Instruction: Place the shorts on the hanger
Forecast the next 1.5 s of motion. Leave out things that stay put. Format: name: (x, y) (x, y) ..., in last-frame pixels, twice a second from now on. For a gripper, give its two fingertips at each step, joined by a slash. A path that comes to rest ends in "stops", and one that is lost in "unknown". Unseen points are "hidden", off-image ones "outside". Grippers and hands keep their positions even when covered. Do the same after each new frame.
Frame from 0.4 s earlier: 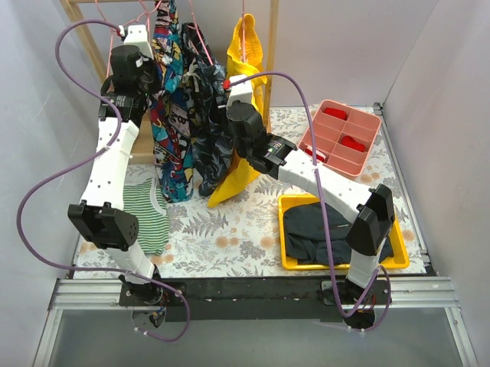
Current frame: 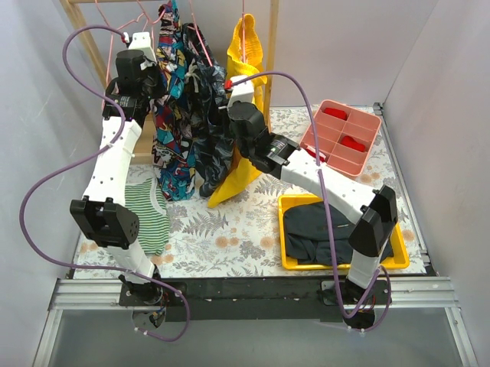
pink wire hanger: (164, 42) (151, 44) stops
robot's left gripper: (157, 83)/(160, 82) (140, 87)/(171, 83) (178, 100)/(211, 99) (225, 182)/(254, 186)
robot's right gripper: (228, 113)/(229, 113) (217, 118)/(233, 114) (221, 130)/(249, 124) (270, 177)/(296, 171)

